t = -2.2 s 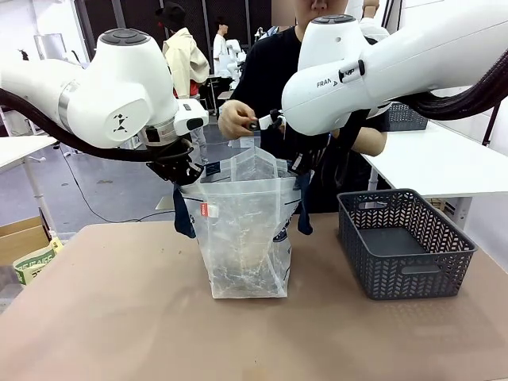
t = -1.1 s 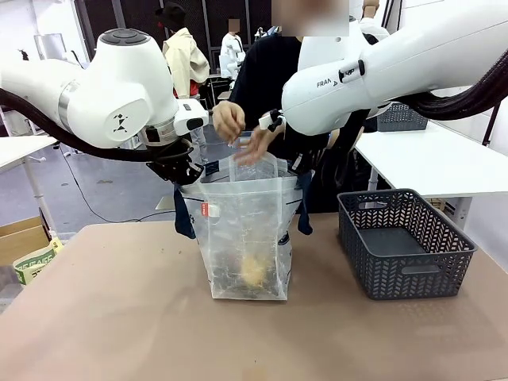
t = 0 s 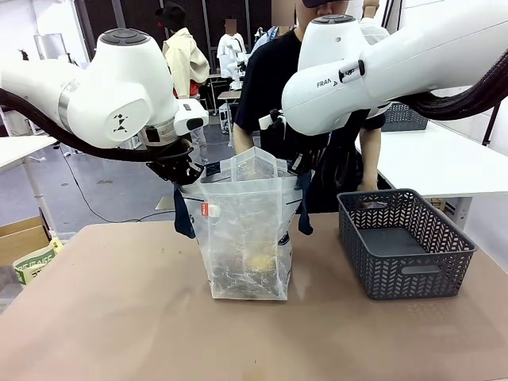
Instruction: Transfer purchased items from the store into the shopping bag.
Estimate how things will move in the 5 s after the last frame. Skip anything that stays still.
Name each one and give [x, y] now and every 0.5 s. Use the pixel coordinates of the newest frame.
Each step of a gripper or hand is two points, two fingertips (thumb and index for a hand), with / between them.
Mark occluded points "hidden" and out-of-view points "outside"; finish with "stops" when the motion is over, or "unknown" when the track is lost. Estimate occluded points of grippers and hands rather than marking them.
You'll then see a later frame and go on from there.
dark gray plastic basket: [403, 244] [403, 244] [403, 244] [401, 237] [397, 215] [409, 172] [428, 151] [443, 146] [456, 147] stops
hand on the left: outside outside outside outside [326, 178]/[329, 196] [354, 158]/[353, 176] [389, 137]/[385, 161] [416, 137]/[413, 162] [432, 138]/[428, 163] [437, 139]/[432, 164] [439, 136]/[433, 164]
hand on the right: [359, 196]/[364, 208] [363, 200]/[367, 210] [369, 192]/[366, 207] [372, 183]/[367, 200] [368, 170]/[370, 183] [369, 142]/[366, 153] [386, 131]/[384, 141] [405, 130]/[407, 139] [417, 131]/[418, 140] [419, 132]/[420, 141] [423, 132]/[424, 141]
robot's left gripper: [185, 193]/[184, 193] [185, 193]/[184, 193] [185, 193]/[184, 193] [185, 193]/[184, 193] [185, 193]/[184, 193] [189, 190]/[189, 190] [203, 188]/[202, 188] [207, 189]/[207, 189] [208, 190]/[208, 190] [222, 188]/[222, 188] [231, 187]/[231, 187]
robot's right gripper: [303, 186]/[303, 186] [303, 186]/[303, 186] [303, 186]/[303, 186] [303, 186]/[303, 186] [303, 186]/[303, 186] [301, 186]/[300, 186] [289, 183]/[288, 183] [276, 182]/[275, 182] [275, 182]/[274, 182] [263, 181]/[262, 181] [256, 179]/[255, 179]

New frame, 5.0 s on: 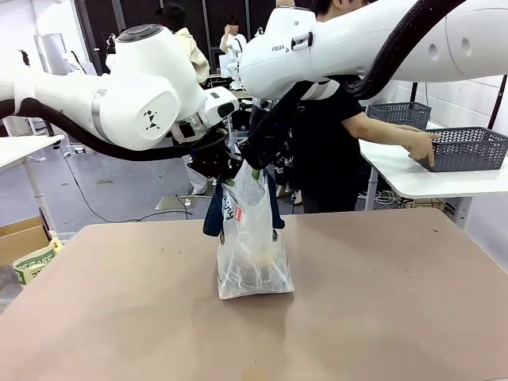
dark gray plastic basket: [399, 117] [399, 117] [399, 117] [399, 117] [399, 117] [399, 117] [404, 122] [409, 128] [423, 133] [429, 133] [429, 133]
hand on the left: [439, 136]/[433, 164] [401, 163]/[395, 185] [363, 190]/[357, 206] [325, 217]/[319, 227] [329, 216]/[323, 227] [333, 216]/[326, 226] stops
hand on the right: [423, 132]/[424, 141] outside outside outside outside [378, 108]/[374, 114] [386, 114]/[382, 121] [396, 122]/[393, 129] [411, 126]/[409, 133] [417, 124]/[411, 133] [415, 124]/[406, 134]
robot's left gripper: [231, 187]/[231, 187] [236, 184]/[236, 184] [247, 181]/[238, 181] [262, 174]/[236, 176] [266, 169]/[232, 174] [267, 173]/[233, 176] [266, 182]/[232, 184] [260, 188]/[241, 189] [252, 191]/[249, 191] [247, 191]/[246, 191] [245, 192]/[244, 191]
robot's right gripper: [256, 179]/[255, 179] [253, 178]/[252, 178] [251, 178]/[251, 178] [251, 178]/[250, 178] [250, 177]/[249, 177] [245, 177]/[245, 177] [246, 179]/[245, 179] stops

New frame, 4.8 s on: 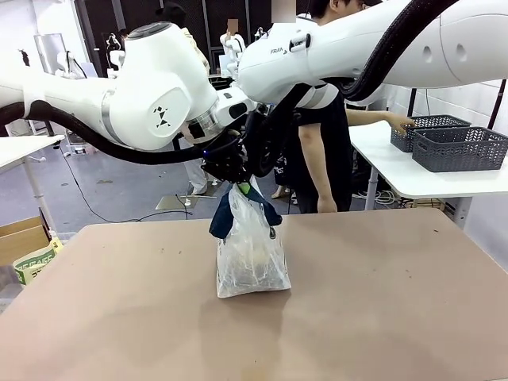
hand on the left: [336, 216]/[329, 226] [335, 216]/[329, 226] [334, 216]/[328, 226] [335, 215]/[329, 225] [336, 213]/[330, 223] [325, 213]/[319, 222] [324, 213]/[317, 221] [298, 198]/[296, 207] [291, 193]/[293, 203] [288, 190]/[290, 201] [287, 190]/[290, 201]
robot's right gripper: [247, 181]/[246, 181] [248, 182]/[248, 182] [248, 182]/[247, 182] [260, 171]/[242, 169] [285, 161]/[254, 156] [317, 159]/[290, 157] [339, 160]/[316, 161] [336, 162]/[313, 162] [336, 162]/[313, 162] [336, 162]/[313, 162] [337, 155]/[316, 158]

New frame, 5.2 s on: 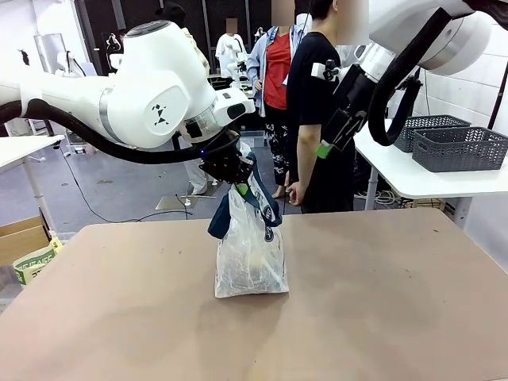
translucent shopping bag with navy handles: [250, 233] [233, 211] [183, 188] [108, 199] [77, 219] [62, 237] stops
yellow tape measure: [256, 260] [242, 240] [198, 222] [127, 234] [98, 253] [84, 269] stops
robot's left gripper: [244, 193]/[243, 192] [225, 175]/[224, 174] [165, 149]/[164, 149] [88, 162]/[86, 162] [47, 186]/[45, 185] [37, 204]/[36, 203] [37, 206]/[36, 205] [45, 207]/[34, 204] [47, 200]/[21, 192] [47, 197]/[11, 187] [47, 197]/[11, 187]

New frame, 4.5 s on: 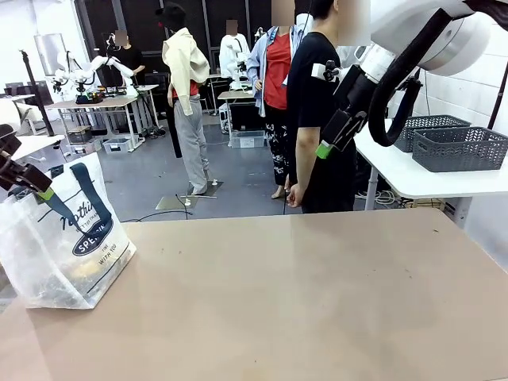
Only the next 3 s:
robot's left gripper: [47, 197]/[11, 187] [47, 197]/[11, 187] [63, 173]/[32, 157] [96, 167]/[83, 147] [114, 180]/[112, 158] [116, 188]/[113, 168] [116, 187]/[114, 167]
robot's right gripper: [338, 150]/[319, 156] [338, 150]/[319, 156] [338, 150]/[319, 156] [338, 149]/[320, 155] [357, 134]/[343, 146] [355, 140]/[342, 153] [357, 138]/[343, 151]

